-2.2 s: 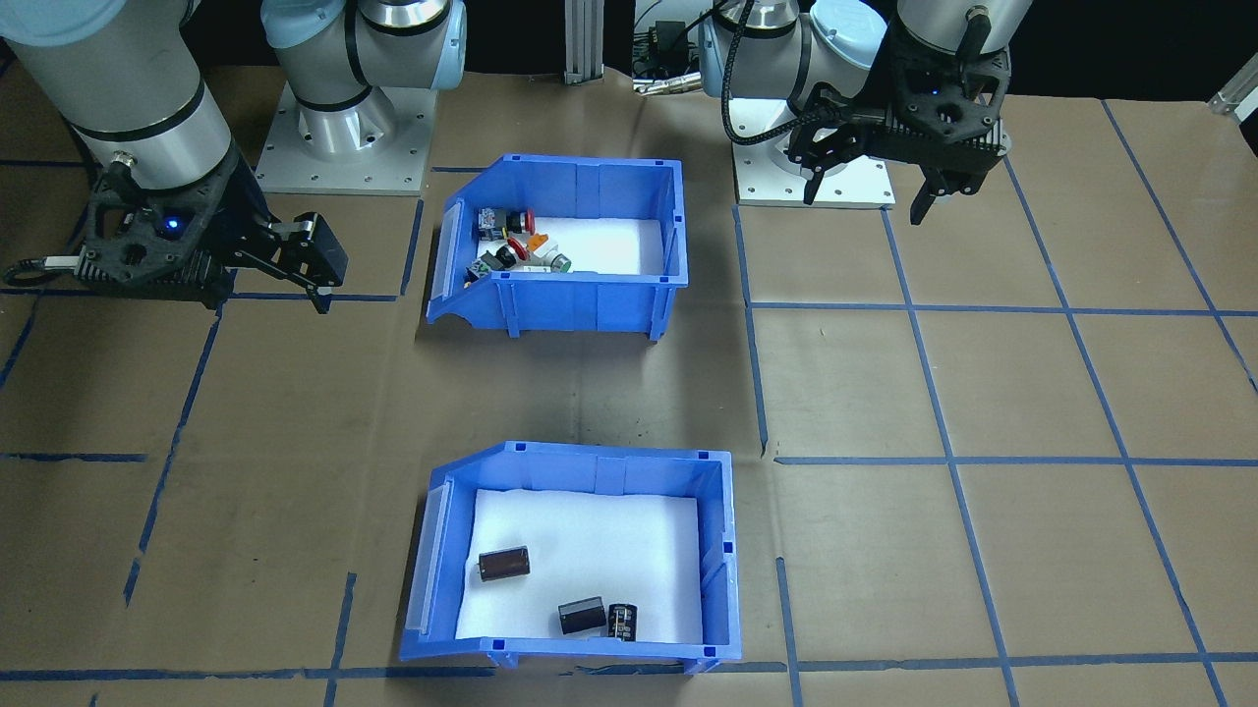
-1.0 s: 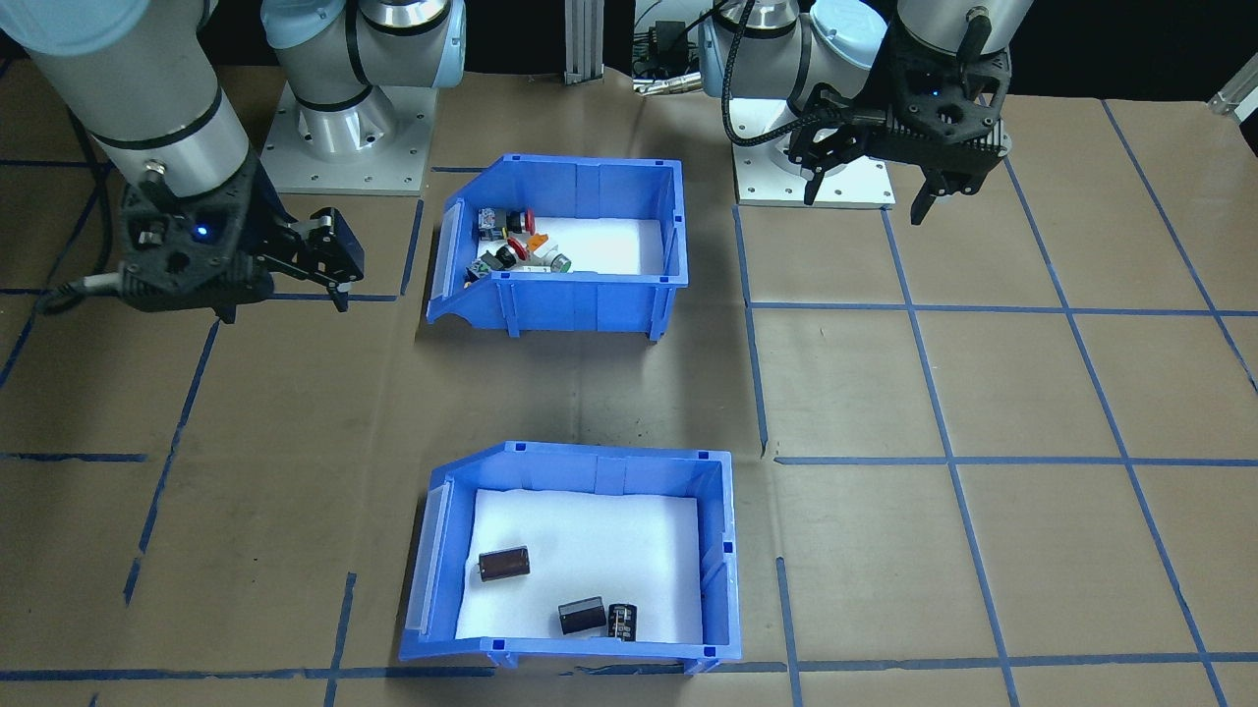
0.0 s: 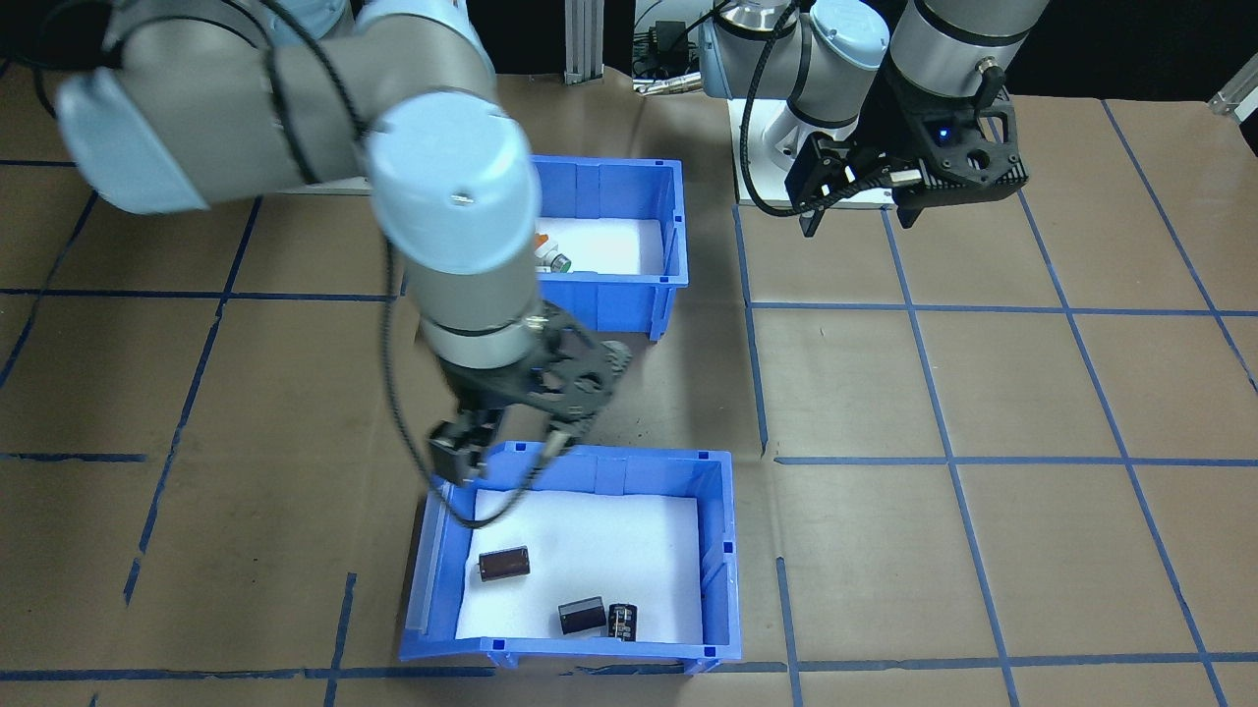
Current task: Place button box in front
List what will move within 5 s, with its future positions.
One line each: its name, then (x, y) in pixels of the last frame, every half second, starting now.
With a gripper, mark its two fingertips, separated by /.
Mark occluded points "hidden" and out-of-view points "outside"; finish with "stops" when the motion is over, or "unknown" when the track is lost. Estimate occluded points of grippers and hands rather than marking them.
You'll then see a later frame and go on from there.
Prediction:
blue bin with push buttons: (562, 245) (562, 245) (562, 245) (562, 245) (562, 245) (562, 247) (561, 250) (561, 254) (561, 271) (566, 338) (570, 405)
blue bin with black capacitors: (574, 556) (574, 556) (574, 556) (574, 556) (574, 556) (537, 557) (401, 563) (265, 569) (156, 561) (151, 499) (146, 437)
left gripper: (544, 462)/(450, 481) (582, 458)/(544, 482) (609, 461)/(609, 491) (611, 475)/(611, 507) (611, 481)/(611, 501) (568, 484)/(567, 496) (407, 482)/(403, 494) (246, 479)/(240, 491) (116, 465)/(108, 477) (107, 406)/(99, 417) (98, 347)/(91, 357)
right gripper: (808, 234)/(908, 226) (777, 205)/(859, 187) (739, 185)/(794, 159) (685, 181)/(707, 155) (638, 183)/(648, 161) (602, 186)/(604, 168) (596, 193)/(598, 177) (590, 199)/(592, 187) (588, 217)/(590, 207) (599, 277)/(601, 267) (609, 337)/(611, 327)

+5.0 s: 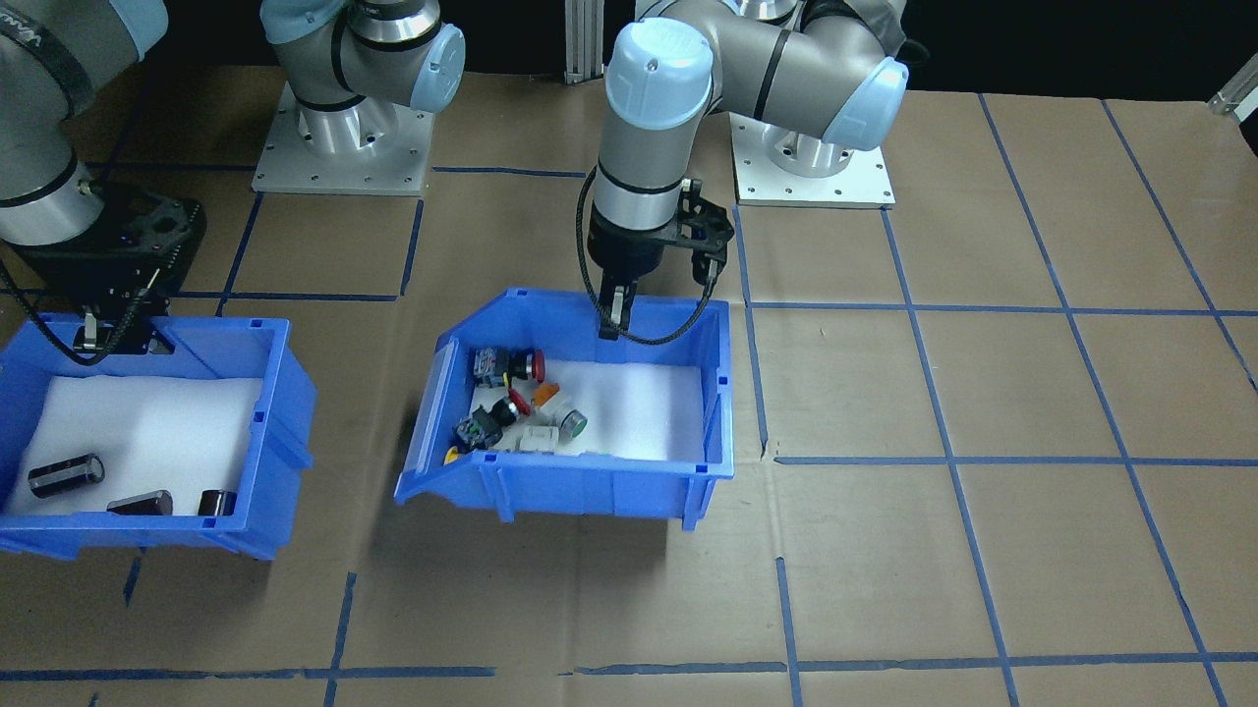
blue bin with push buttons: (570, 407) (564, 457) (557, 508) (551, 559) (558, 565) stops
blue bin with black capacitors: (145, 436) (151, 426) (157, 417) (163, 407) (176, 388) (191, 367) (229, 344) (267, 320) (319, 306) (385, 301) (429, 306)
left gripper: (98, 346)/(90, 355) (107, 338)/(99, 348) (115, 330)/(108, 340) (123, 323)/(117, 332) (143, 302)/(137, 311) (163, 281)/(157, 289) (209, 258)/(203, 266) (255, 236)/(250, 243) (321, 224)/(316, 232) (405, 224)/(403, 232) (451, 231)/(449, 240)
right gripper: (609, 338)/(611, 328) (604, 390)/(606, 379) (598, 442)/(600, 431) (592, 494)/(594, 482) (596, 503)/(598, 489) (601, 509)/(603, 493) (624, 442)/(664, 422) (647, 376)/(725, 351) (683, 302)/(784, 285) (734, 221)/(841, 225) (751, 206)/(857, 214)

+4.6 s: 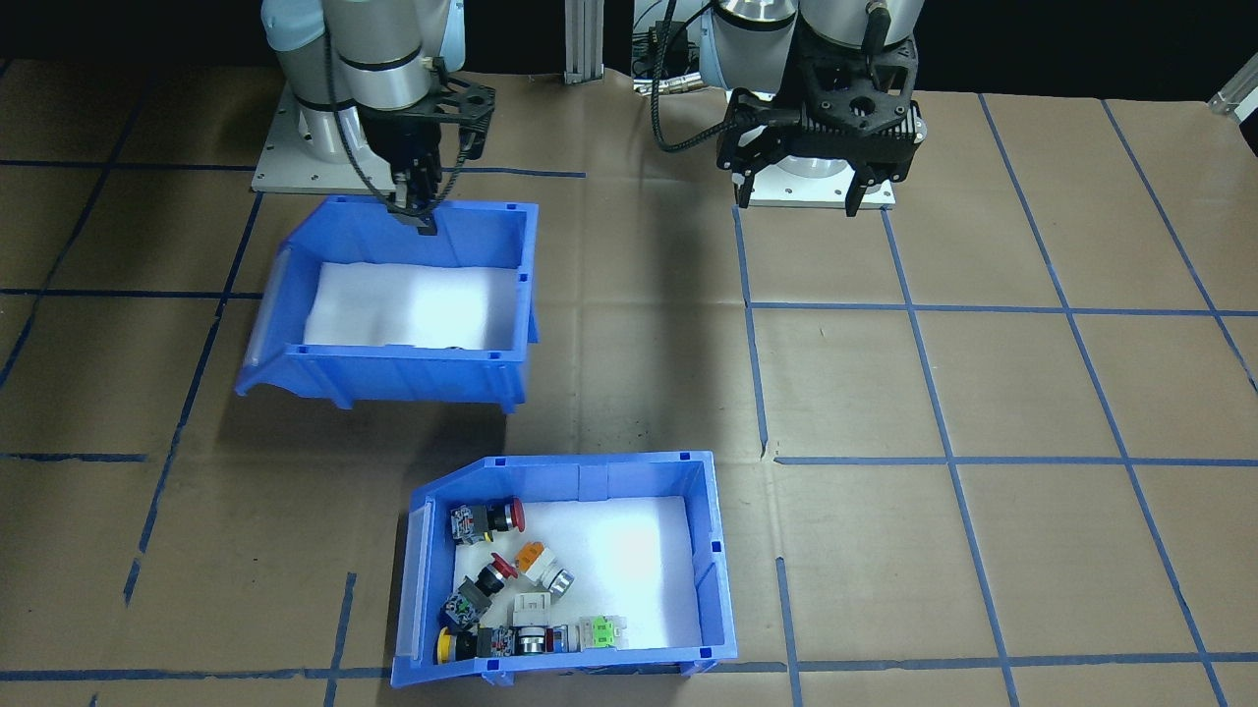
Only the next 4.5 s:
blue bin with black capacitors: (397, 300) (436, 307) (475, 313) (505, 318) stops
left gripper: (421, 224)/(419, 232) (457, 233)/(456, 242) (494, 242)/(494, 252) (511, 244)/(504, 259) (456, 219)/(418, 259) (399, 212)/(325, 263) (341, 249)/(229, 275) (335, 260)/(222, 276) (328, 271)/(215, 276) (322, 281)/(208, 277)
right gripper: (743, 206)/(851, 214) (753, 206)/(859, 214) (763, 205)/(867, 214) (771, 204)/(874, 215) (775, 202)/(878, 217) (781, 200)/(883, 218) (791, 199)/(891, 220) (796, 201)/(897, 221) (801, 203)/(903, 221) (806, 204)/(908, 222)

